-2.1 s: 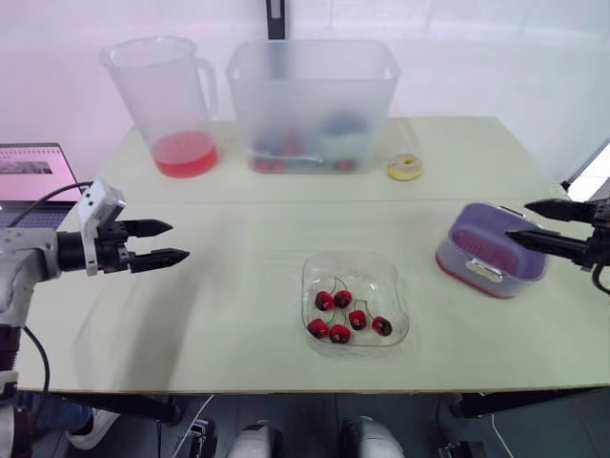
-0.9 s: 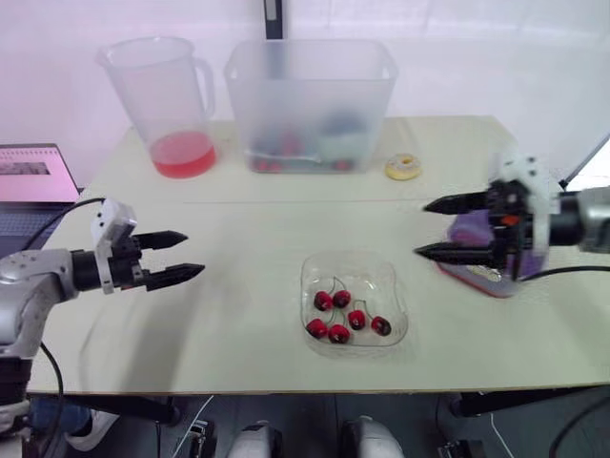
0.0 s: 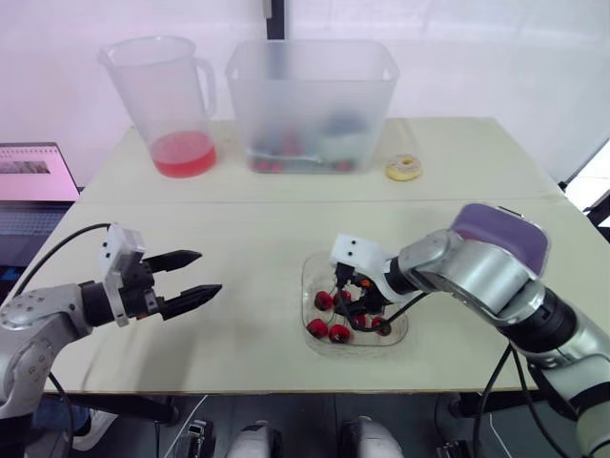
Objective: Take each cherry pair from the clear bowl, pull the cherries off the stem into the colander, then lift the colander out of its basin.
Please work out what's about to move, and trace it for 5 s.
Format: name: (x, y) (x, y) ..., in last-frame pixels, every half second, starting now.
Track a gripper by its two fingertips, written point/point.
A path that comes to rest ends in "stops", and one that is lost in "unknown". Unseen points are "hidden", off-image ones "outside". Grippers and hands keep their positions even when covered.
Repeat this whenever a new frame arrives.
red cherry: (342, 299) (342, 294) (340, 254) (323, 174) (318, 143) (326, 145) (324, 152) (323, 164) (331, 179) (339, 194) (342, 196)
red cherry: (324, 301) (325, 300) (322, 265) (305, 193) (300, 160) (308, 159) (308, 167) (302, 177) (307, 191) (312, 205) (313, 206)
green forked cherry stem: (336, 285) (335, 281) (325, 242) (309, 165) (308, 130) (315, 128) (316, 135) (316, 145) (325, 161) (335, 177) (336, 179)
left gripper: (202, 255)/(223, 285) (207, 251)/(226, 283) (215, 212)/(235, 235) (259, 144)/(285, 147) (299, 113)/(320, 108) (322, 109)/(329, 108) (320, 110)/(324, 108) (327, 120)/(331, 121) (339, 137)/(343, 139) (352, 155)/(356, 156) (351, 155)/(354, 158)
right gripper: (337, 284)/(336, 311) (339, 286)/(343, 300) (340, 243)/(342, 262) (322, 162)/(324, 185) (316, 131)/(318, 154) (324, 134)/(326, 157) (324, 141)/(324, 164) (391, 54)/(357, 105) (360, 120)/(339, 158) (329, 186)/(320, 211) (329, 188)/(323, 208)

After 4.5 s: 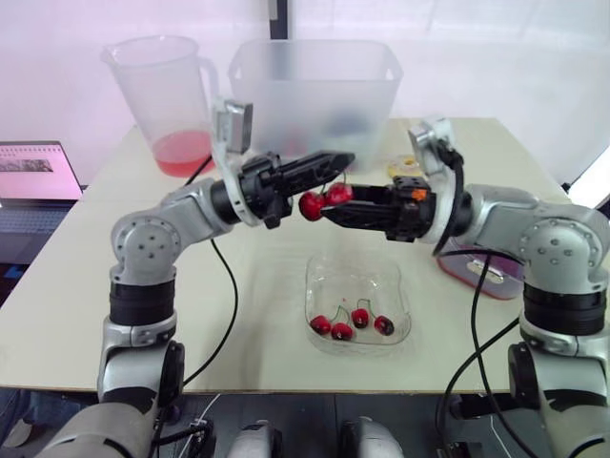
red cherry: (339, 194) (342, 196) (358, 200) (425, 210) (493, 219) hidden hidden hidden hidden hidden hidden
red cherry: (312, 205) (313, 206) (314, 208) (311, 210) (308, 212) (308, 214) (315, 198) (321, 195) (321, 197) (318, 199) (333, 208)
green forked cherry stem: (335, 177) (336, 179) (335, 180) (328, 184) (322, 187) (320, 189) (326, 174) (333, 172) (334, 175) (331, 177) (331, 179)
left gripper: (352, 155)/(356, 156) (351, 155)/(354, 158) (349, 156)/(353, 159) (344, 159)/(347, 161) (338, 162)/(341, 164) (337, 163)/(340, 165) (344, 144)/(348, 146) (352, 139)/(355, 141) (352, 143)/(355, 145) (350, 147)/(353, 149) (351, 148)/(355, 151)
right gripper: (329, 186)/(320, 211) (329, 188)/(323, 208) (344, 192)/(339, 207) (414, 200)/(406, 217) (484, 209)/(474, 226) (494, 216)/(475, 243) (414, 168)/(407, 199) (334, 179)/(327, 206) (304, 188)/(295, 210) (305, 190)/(296, 206) (322, 201)/(315, 212)

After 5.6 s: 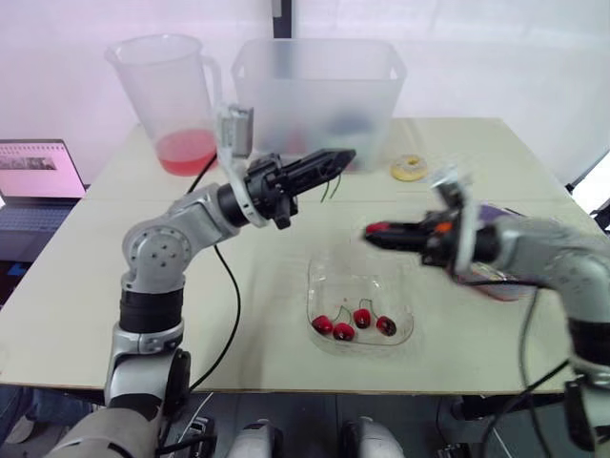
red cherry: (378, 232) (451, 246) (495, 255) (495, 256) (495, 256) (495, 256) hidden hidden hidden hidden hidden
green forked cherry stem: (333, 185) (313, 204) (291, 216) (248, 242) (215, 277) (207, 283) stops
left gripper: (353, 150)/(356, 153) (331, 175)/(334, 178) (306, 191)/(310, 193) (260, 219)/(263, 221) (220, 257)/(223, 259) (171, 241)/(176, 243) (186, 244)/(193, 258) (218, 253)/(227, 283) (251, 263)/(260, 308) (252, 268)/(261, 312) (254, 270)/(263, 313)
right gripper: (368, 226)/(362, 237) (448, 221)/(435, 243) (456, 198)/(446, 229) (360, 189)/(368, 232) (333, 204)/(343, 251) (336, 209)/(348, 255) (344, 237)/(356, 275) (353, 270)/(364, 300) (362, 303)/(372, 324) (362, 302)/(369, 322) (362, 302)/(366, 321)

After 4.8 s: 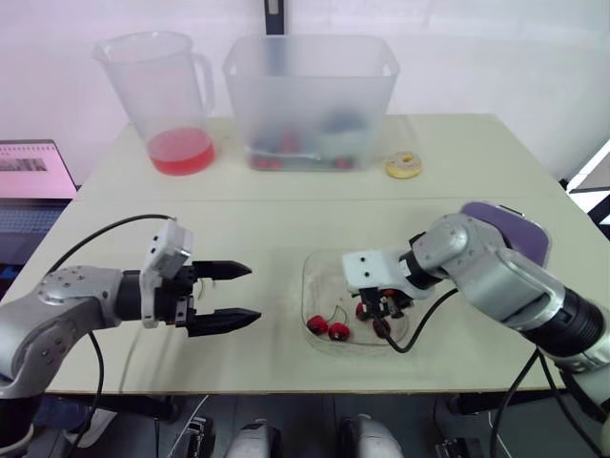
red cherry: (381, 327) (380, 328) (378, 328) (378, 329) (380, 328) (369, 316) (355, 302) (354, 304) (355, 304) (356, 303) (352, 255)
red cherry: (364, 311) (362, 311) (359, 312) (360, 313) (362, 310) (350, 301) (335, 291) (335, 292) (337, 291) (336, 294) (326, 254)
green forked cherry stem: hidden hidden hidden hidden hidden hidden (337, 307) (340, 309) (342, 308) (341, 306) (331, 239)
left gripper: (253, 271)/(262, 314) (255, 268)/(265, 311) (257, 266)/(268, 309) (257, 266)/(268, 308) (261, 270)/(270, 312) (265, 264)/(275, 308) (270, 258)/(280, 302) (272, 254)/(281, 298) (273, 253)/(282, 296) (274, 254)/(282, 297) (274, 216)/(290, 246)
right gripper: (362, 302)/(368, 320) (359, 302)/(363, 322) (352, 302)/(357, 321) (357, 303)/(360, 321) (360, 303)/(364, 318) (357, 295)/(359, 313) (353, 286)/(353, 308) (355, 289)/(352, 313) (353, 291)/(351, 315) (354, 294)/(355, 313) (350, 244)/(349, 266)

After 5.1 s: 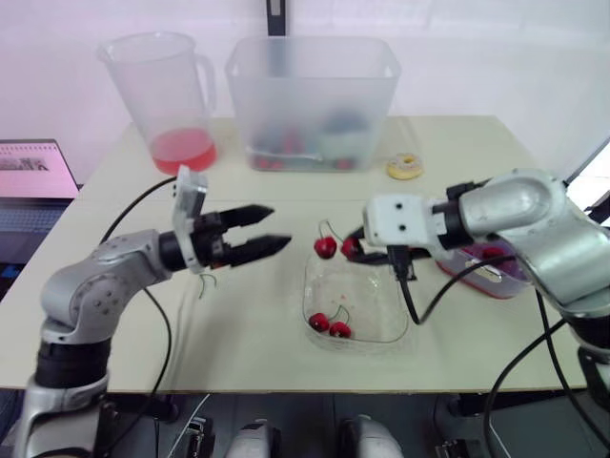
red cherry: (351, 248) (331, 171) (318, 169) (317, 172) (314, 184) (312, 209) (316, 225) (317, 226) (319, 229) (345, 228) (431, 208)
red cherry: (325, 247) (307, 174) (293, 175) (293, 179) (291, 189) (287, 214) (290, 228) (290, 229) (291, 232) (295, 232) (297, 226)
green forked cherry stem: (329, 229) (310, 151) (300, 155) (297, 158) (296, 169) (294, 196) (297, 210) (298, 211) (300, 214) (303, 215) (308, 209)
left gripper: (274, 210)/(292, 238) (301, 132)/(311, 135) (320, 140)/(327, 144) (312, 141)/(315, 143) (309, 152)/(313, 154) (310, 180)/(313, 182) (315, 197)/(319, 199) (316, 199)/(320, 201) (318, 202)/(322, 204) (320, 201)/(324, 204) (321, 194)/(325, 196)
right gripper: (349, 237)/(348, 259) (326, 161)/(327, 181) (315, 158)/(316, 177) (310, 163)/(313, 182) (336, 154)/(328, 182) (350, 161)/(336, 201) (310, 197)/(306, 238) (304, 208)/(302, 241) (304, 217)/(302, 239) (331, 219)/(329, 238) (421, 201)/(414, 216)

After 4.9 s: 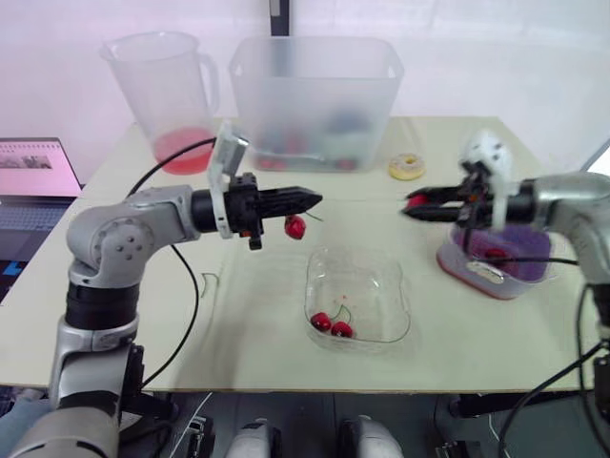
red cherry: (417, 203) (486, 228) (476, 248) (478, 248) hidden hidden hidden (477, 248) (477, 250) (480, 254) (482, 256)
red cherry: (295, 227) (305, 220) (311, 208) (320, 199) (321, 200) (325, 201) (360, 230) (459, 199) (483, 235) (472, 243) (475, 244)
green forked cherry stem: (307, 211) (315, 203) (323, 190) (332, 182) (333, 186) (334, 188) (332, 185) (322, 187) (315, 197) (280, 203) (216, 227)
left gripper: (319, 196)/(323, 198) (327, 186)/(331, 188) (333, 171)/(336, 173) (342, 161)/(345, 163) (343, 165)/(347, 167) (343, 169)/(347, 171) (346, 162)/(350, 164) (334, 166)/(337, 168) (326, 176)/(329, 178) (290, 183)/(293, 185) (220, 207)/(224, 209)
right gripper: (406, 197)/(401, 212) (478, 219)/(466, 233) (419, 189)/(403, 221) (321, 188)/(312, 219) (314, 190)/(305, 214) (311, 193)/(301, 210) (343, 226)/(339, 237) (444, 193)/(435, 205) (484, 208)/(466, 227) (458, 164)/(444, 194) (362, 180)/(377, 224)

